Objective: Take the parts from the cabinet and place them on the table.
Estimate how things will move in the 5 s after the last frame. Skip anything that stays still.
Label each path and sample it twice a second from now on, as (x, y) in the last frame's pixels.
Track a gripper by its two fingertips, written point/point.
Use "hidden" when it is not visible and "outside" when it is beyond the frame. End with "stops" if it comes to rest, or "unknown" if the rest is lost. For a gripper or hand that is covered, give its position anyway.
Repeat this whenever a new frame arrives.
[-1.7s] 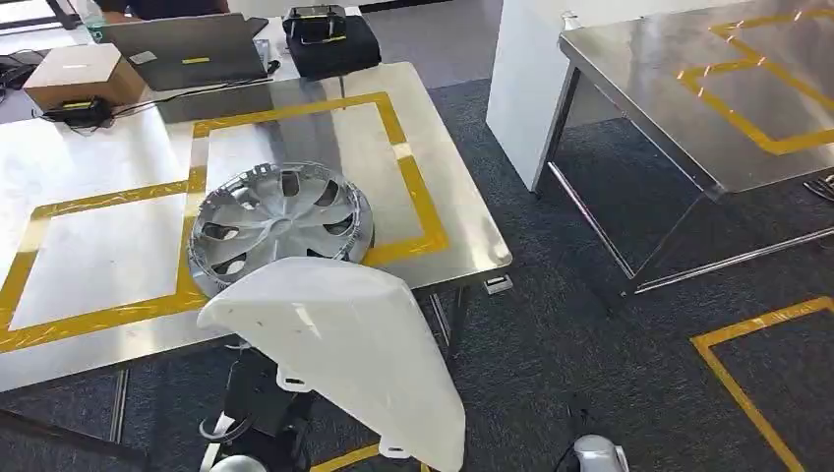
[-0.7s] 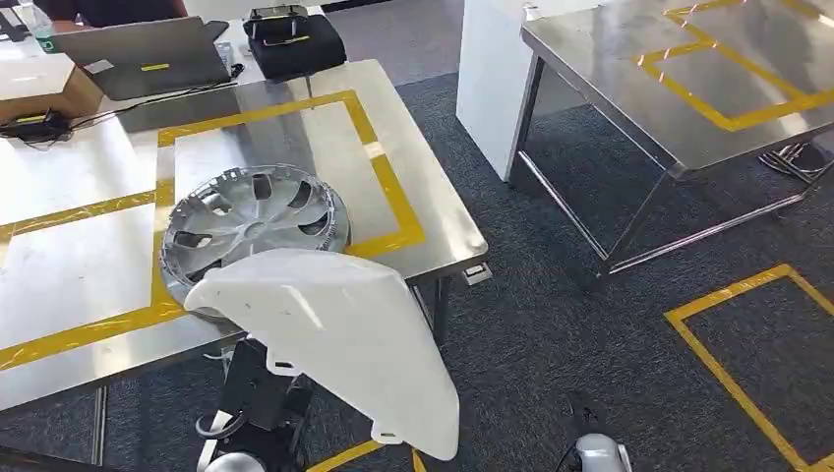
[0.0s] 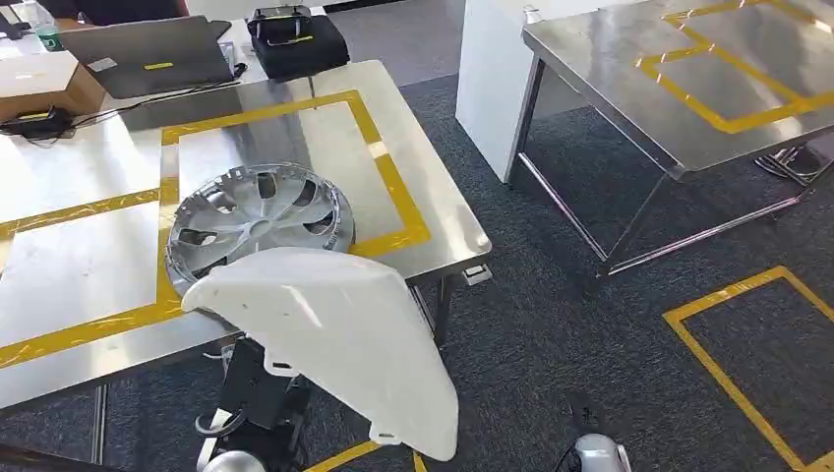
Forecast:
white plastic panel: (336, 336) (340, 339) (342, 342) (339, 348) (330, 352) (320, 354) (310, 357) (309, 359) (302, 362) (293, 358) (315, 320)
left gripper: (262, 319)/(298, 340) (265, 321)/(301, 342) (267, 323)/(303, 344) (264, 330)/(300, 351) (257, 334)/(293, 355) (249, 337)/(286, 358) (241, 341)/(278, 362) (241, 343)/(277, 364) (234, 346)/(270, 367) (234, 341)/(271, 361) (232, 320)/(265, 330)

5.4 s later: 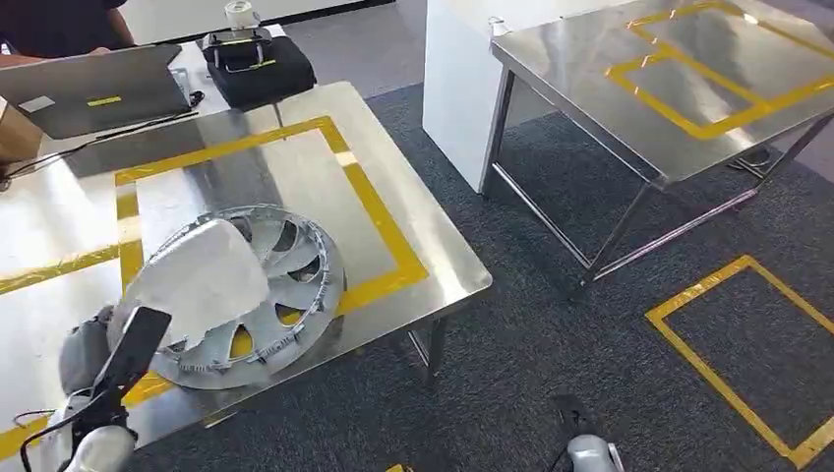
white plastic panel: (195, 284) (91, 300) (48, 322) (13, 339) hidden hidden hidden hidden hidden hidden hidden
left gripper: (120, 316)/(155, 313) (34, 326)/(60, 313) outside outside outside outside outside outside outside outside outside

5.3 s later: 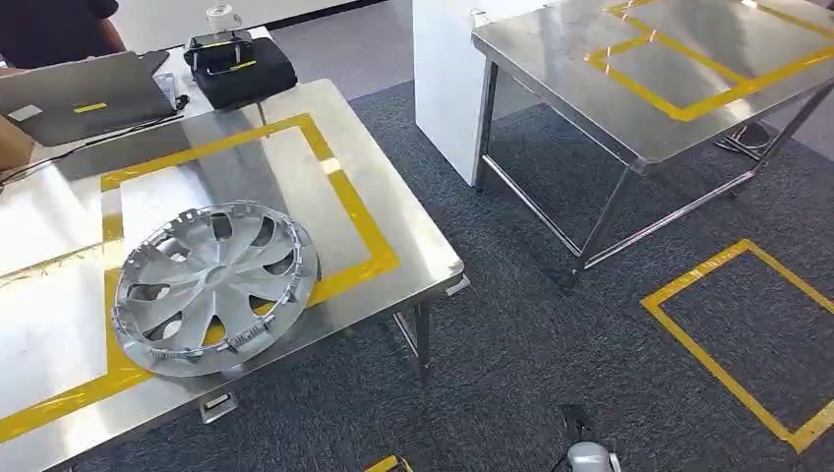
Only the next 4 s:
right gripper: (563, 407)/(579, 404) (554, 408)/(571, 405) (558, 409)/(575, 407) (557, 408)/(574, 406) (562, 406)/(579, 404) (566, 408)/(584, 406) (569, 411)/(587, 409) (563, 406)/(580, 403) (551, 395)/(567, 391)

